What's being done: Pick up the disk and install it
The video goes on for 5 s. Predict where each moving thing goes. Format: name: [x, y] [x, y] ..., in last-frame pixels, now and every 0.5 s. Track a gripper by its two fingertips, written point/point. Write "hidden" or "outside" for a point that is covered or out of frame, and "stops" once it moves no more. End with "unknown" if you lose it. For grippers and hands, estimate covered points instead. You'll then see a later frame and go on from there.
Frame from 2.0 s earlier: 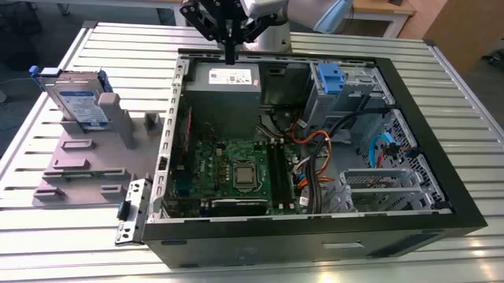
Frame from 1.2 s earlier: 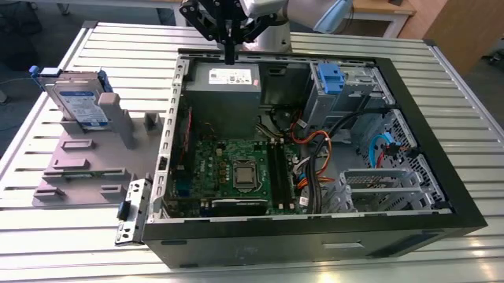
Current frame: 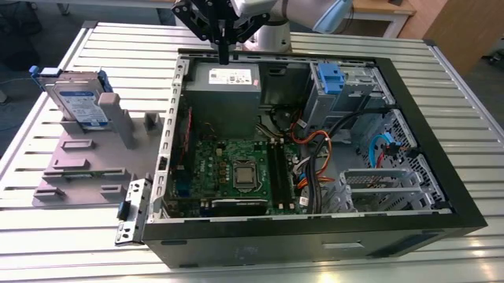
gripper: [231, 69]/[231, 69] [229, 69]/[228, 69] [227, 69]/[226, 69] [225, 69]/[225, 69] [224, 69]/[223, 69] [222, 69]/[222, 69] [221, 70]/[221, 70] [220, 70]/[219, 70] stops

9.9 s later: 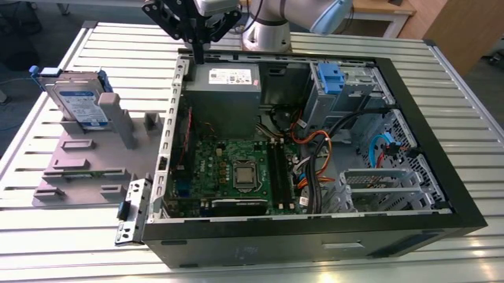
gripper: [208, 70]/[207, 70] [207, 70]/[206, 70] [206, 70]/[205, 70] [205, 70]/[205, 70] [204, 70]/[204, 70] [204, 70]/[203, 70] [203, 70]/[203, 70] [202, 70]/[202, 70] [198, 70]/[198, 70] stops

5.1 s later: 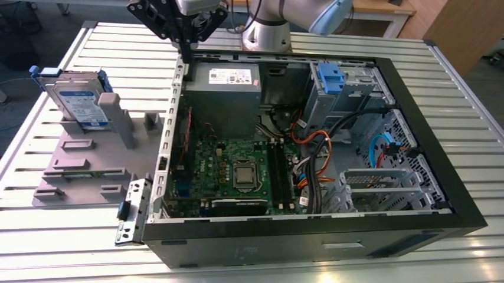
gripper: [196, 70]/[196, 70] [195, 70]/[195, 70] [194, 70]/[194, 70] [185, 70]/[184, 70] [184, 70]/[184, 70] [183, 70]/[183, 70] [175, 70]/[174, 70] [172, 70]/[172, 70] [168, 70]/[168, 70] [150, 71]/[150, 71] [145, 71]/[145, 71]

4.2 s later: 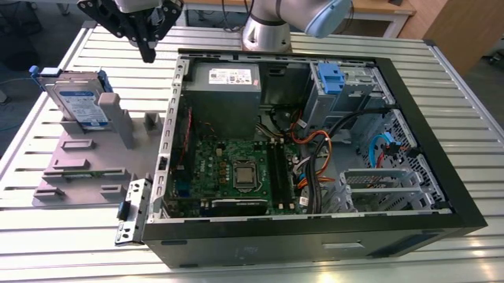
gripper: [168, 70]/[168, 70] [150, 71]/[150, 71] [145, 71]/[144, 71] [141, 71]/[141, 71] [140, 71]/[140, 71] [137, 71]/[137, 71] [133, 71]/[132, 71] [131, 71]/[130, 71] [124, 71]/[124, 71] [116, 72]/[115, 72] [115, 72]/[115, 72]

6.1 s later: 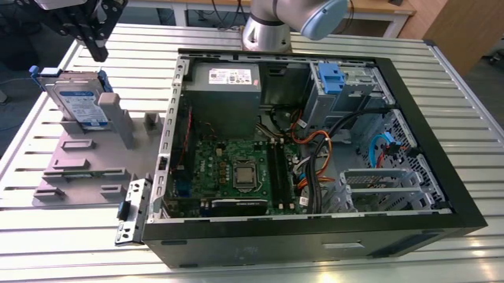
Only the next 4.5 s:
gripper: [113, 72]/[112, 72] [112, 72]/[112, 72] [110, 72]/[110, 72] [106, 72]/[105, 72] [100, 72]/[100, 72] [94, 72]/[94, 72] [93, 72]/[93, 72] stops

